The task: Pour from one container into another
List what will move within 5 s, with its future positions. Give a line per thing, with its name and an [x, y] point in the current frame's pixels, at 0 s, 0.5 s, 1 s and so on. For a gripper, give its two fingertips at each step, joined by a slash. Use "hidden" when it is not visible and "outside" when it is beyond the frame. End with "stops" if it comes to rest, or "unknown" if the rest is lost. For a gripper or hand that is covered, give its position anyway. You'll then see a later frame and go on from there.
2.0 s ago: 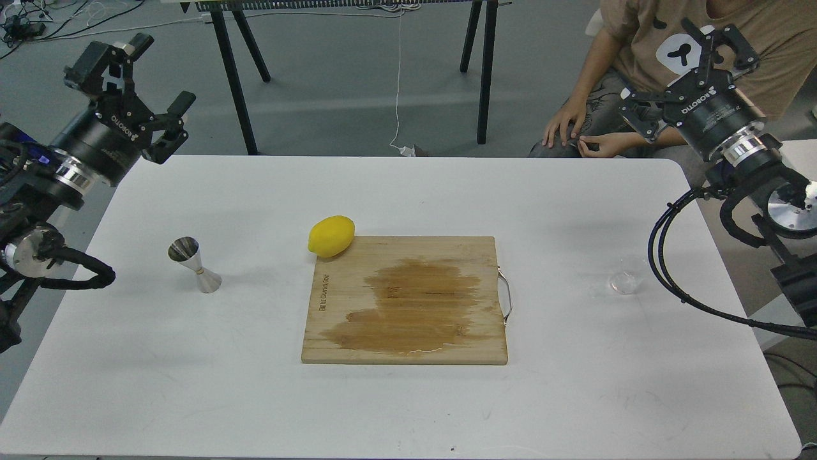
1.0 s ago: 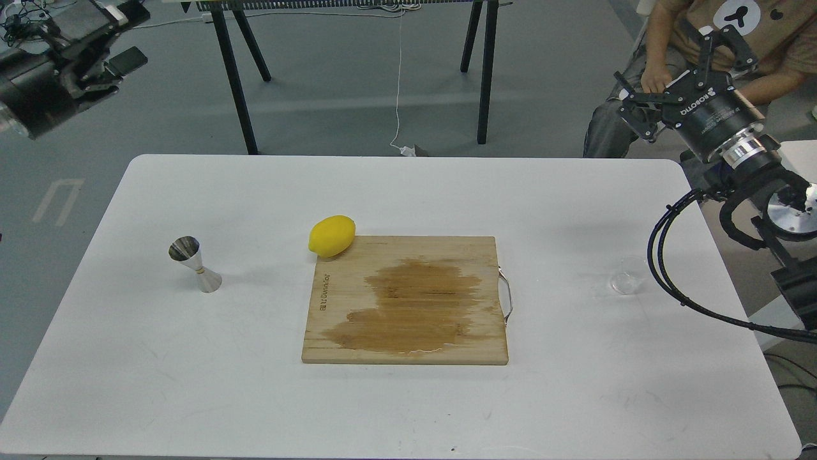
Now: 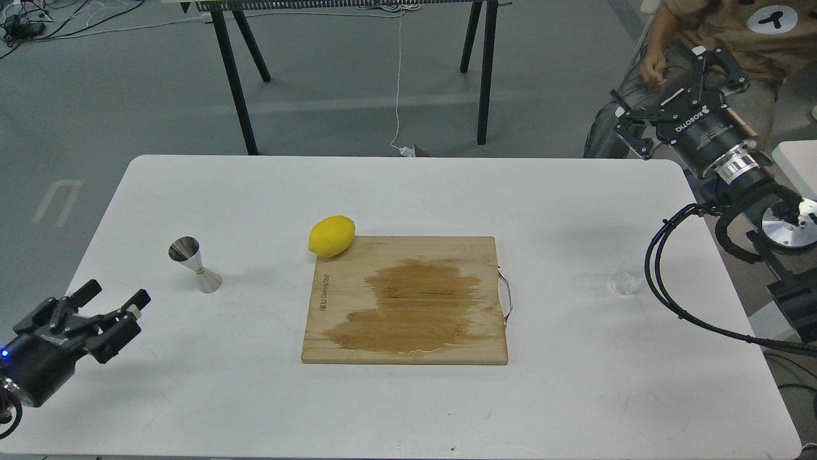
steel jigger: [194, 264] [194, 264] [194, 264] [194, 264] [194, 264] [197, 259] [202, 248] [356, 125] [423, 220] [417, 262] [412, 277]
robot's left gripper: [136, 294]/[88, 284] [186, 309]/[142, 304] [209, 294]/[166, 291] [213, 279]/[169, 277] [220, 269]/[178, 270] [210, 266]/[193, 266] [205, 250]/[205, 250] [360, 121]/[358, 120] [462, 243]/[461, 241] [423, 265]/[422, 264] [423, 282]/[416, 275]
robot's right gripper: [673, 50]/[615, 94] [678, 46]/[620, 91] [684, 43]/[625, 89] [691, 40]/[631, 86] [690, 42]/[630, 88] [688, 43]/[628, 90] [688, 45]/[629, 91] [699, 53]/[640, 97] [703, 66]/[645, 110] [699, 110]/[645, 150] [699, 109]/[646, 149]

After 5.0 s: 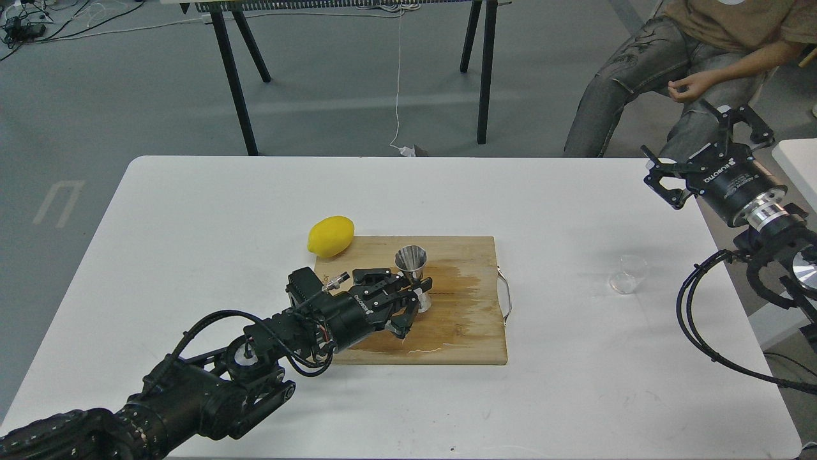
steel jigger: [412, 277] [412, 286] [415, 296] stops
robot's left gripper: [423, 283]/[416, 275] [423, 290]/[412, 279] [427, 309]/[401, 283] [426, 317]/[397, 289] [378, 323]/[351, 297] [205, 124]/[171, 128] [142, 71]/[164, 115] [151, 81]/[175, 125] [153, 88]/[176, 132] [154, 97]/[176, 140] [159, 100]/[181, 143]
robot's right gripper: [699, 109]/[646, 149] [704, 105]/[650, 145] [705, 104]/[650, 145] [706, 103]/[651, 143] [707, 102]/[651, 143] [693, 85]/[638, 128] [775, 46]/[708, 63] [767, 237]/[709, 235] [708, 268]/[655, 275] [671, 270]/[621, 278] [655, 269]/[606, 277]

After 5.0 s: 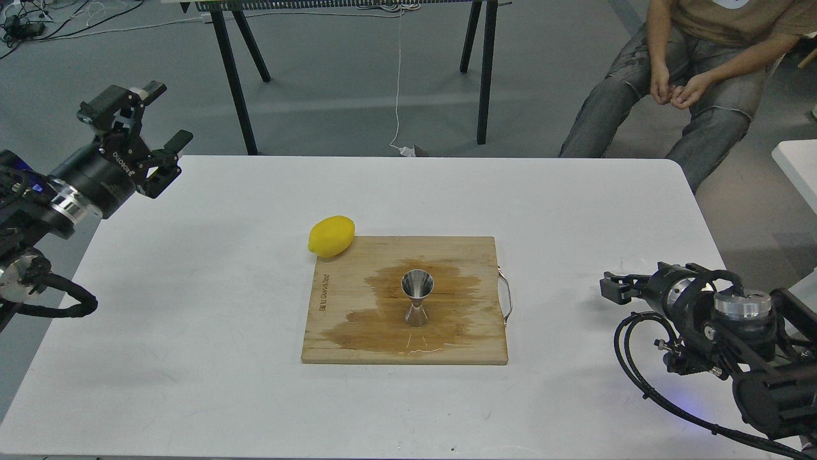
small clear glass cup: [627, 276] [627, 276] [627, 276] [625, 275] [622, 274] [527, 256] [431, 238] [393, 234] [421, 237] [423, 247] [421, 249]
robot's left gripper: [159, 100]/[181, 143] [159, 103]/[181, 146] [158, 106]/[180, 149] [157, 107]/[179, 150] [157, 110]/[179, 153] [172, 118]/[193, 161] [166, 117]/[187, 160] [168, 118]/[190, 161] stops
robot's right gripper: [657, 270]/[608, 277] [653, 273]/[607, 280] [639, 273]/[600, 278] [631, 272]/[605, 275] [627, 269]/[609, 272] [522, 131]/[507, 146] [371, 170]/[373, 192] [384, 223]/[393, 240] [414, 218]/[424, 233] [415, 233]/[427, 245] [411, 240]/[424, 250]

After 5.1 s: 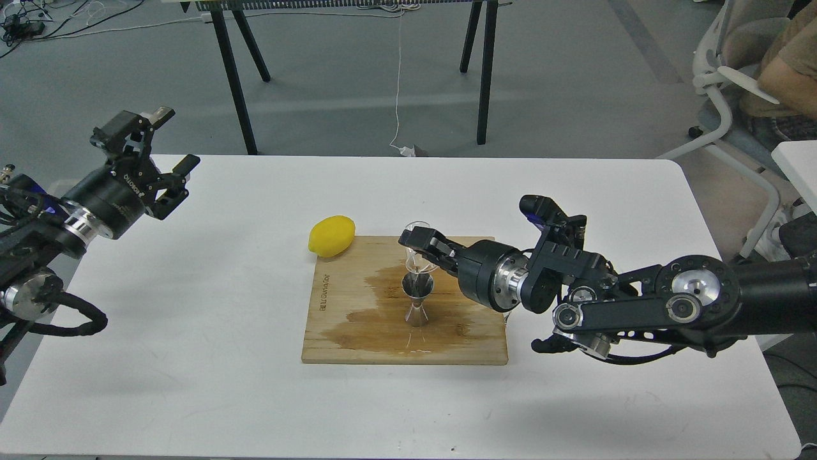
small clear glass cup: [420, 248] [416, 247] [420, 250] [412, 244] [419, 239] [460, 145] [622, 216] [637, 288] stops
robot's right gripper: [411, 241]/[424, 250] [407, 241]/[420, 248] [412, 246]/[426, 251] [402, 242]/[416, 245] [410, 238]/[424, 242] [465, 127]/[459, 148] [627, 212]/[609, 217] [647, 284]/[628, 287] [638, 291]/[617, 295] [645, 290]/[612, 295] [649, 286]/[611, 292]

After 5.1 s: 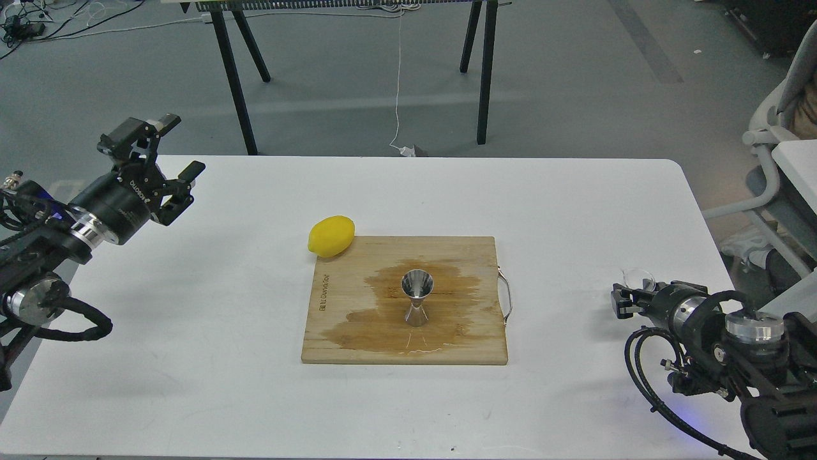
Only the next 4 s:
robot's right gripper: [651, 285]/[612, 291] [652, 279]/[606, 285] [653, 277]/[605, 284] [651, 283]/[604, 289] [652, 282]/[604, 288] [630, 282]/[618, 284] [646, 278]/[613, 284] [654, 278]/[609, 286] [654, 271]/[605, 280]

